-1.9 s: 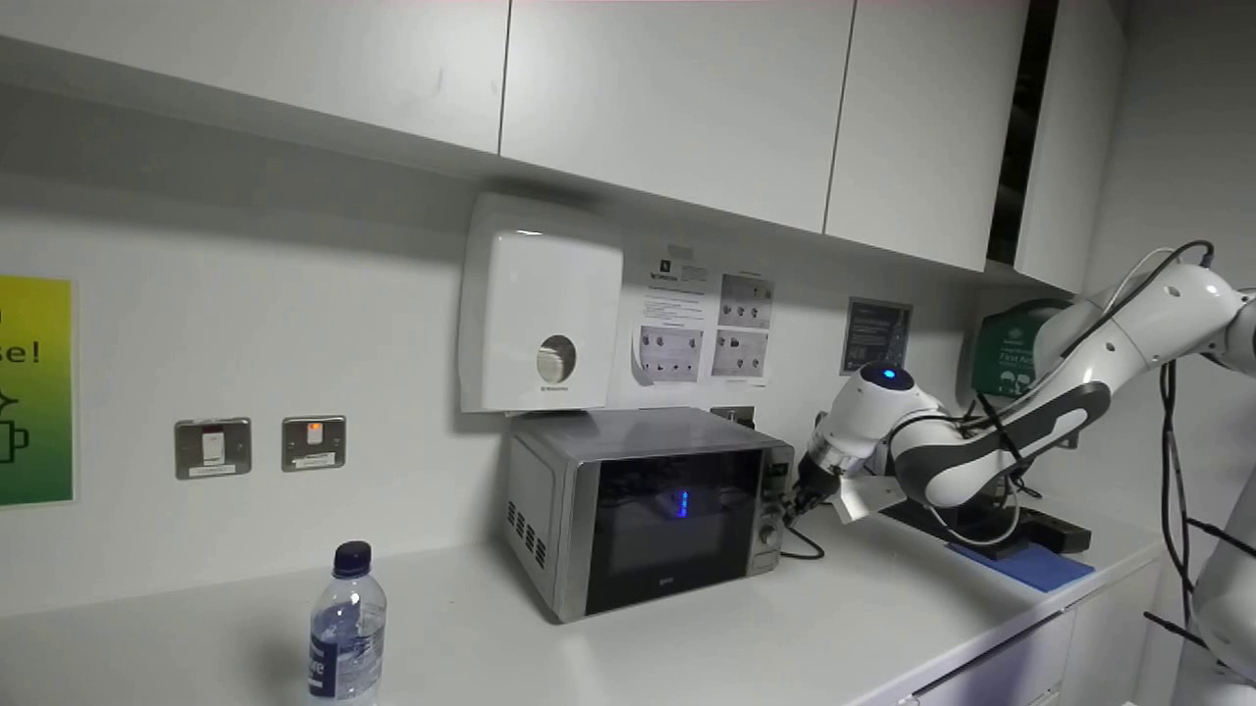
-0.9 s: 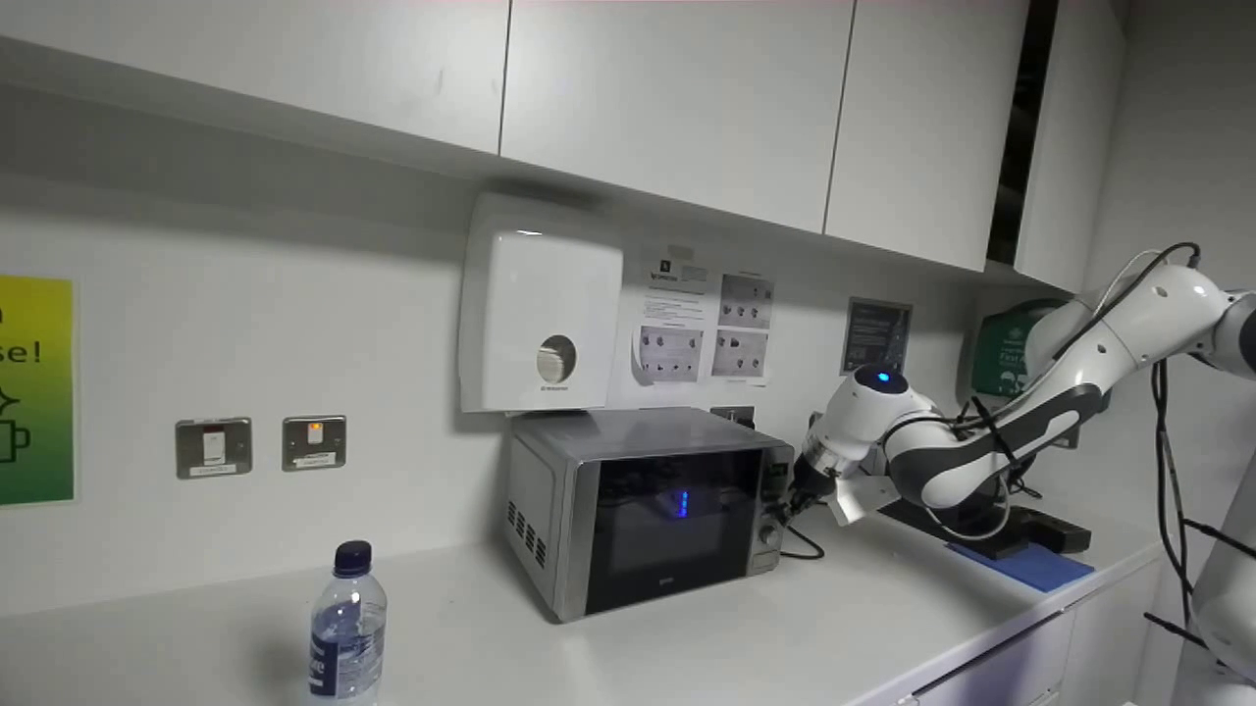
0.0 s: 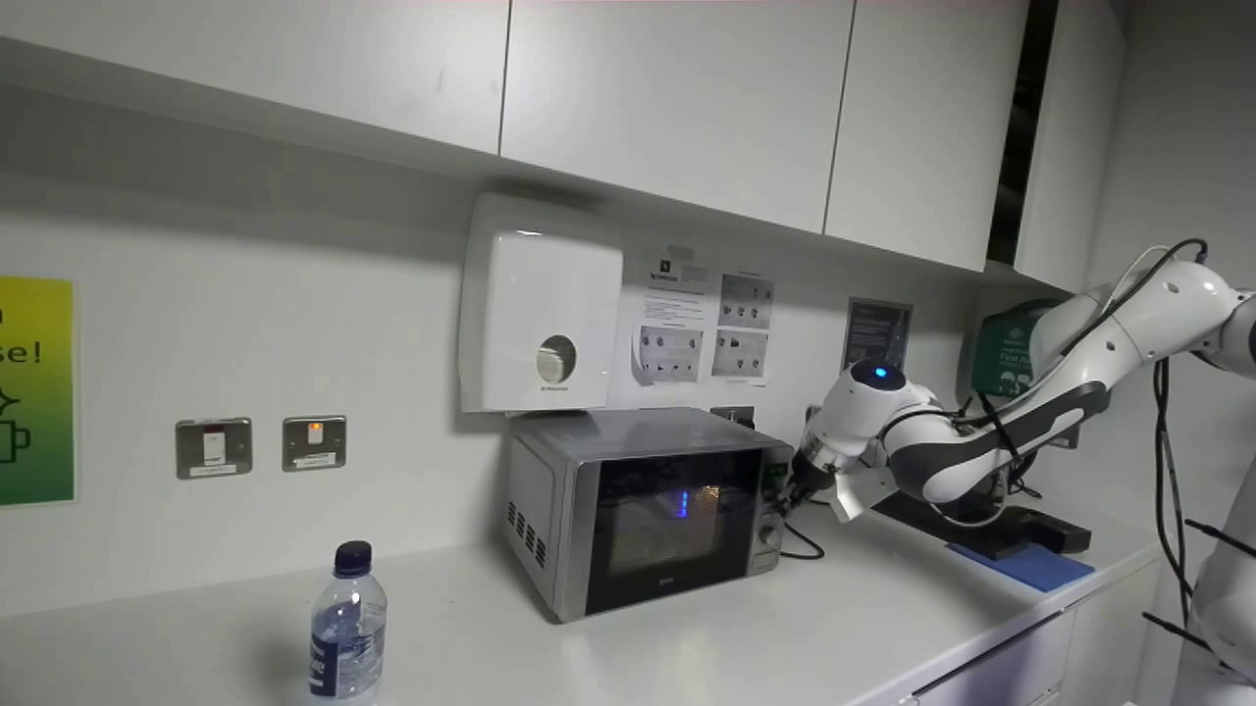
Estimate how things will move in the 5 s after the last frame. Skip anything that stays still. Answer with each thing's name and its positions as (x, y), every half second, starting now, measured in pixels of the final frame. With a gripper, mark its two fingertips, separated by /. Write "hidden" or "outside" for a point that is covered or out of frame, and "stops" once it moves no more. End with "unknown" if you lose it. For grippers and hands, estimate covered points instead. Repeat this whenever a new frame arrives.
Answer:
gripper: (782, 513)/(782, 513) (786, 516)/(786, 516) (813, 538)/(812, 538) (807, 544)/(807, 544) (806, 554)/(805, 554) (807, 544)/(807, 544) (814, 520)/(814, 520) (840, 505)/(839, 505) (867, 504)/(866, 504) (884, 501)/(873, 514) (897, 491)/(871, 522)

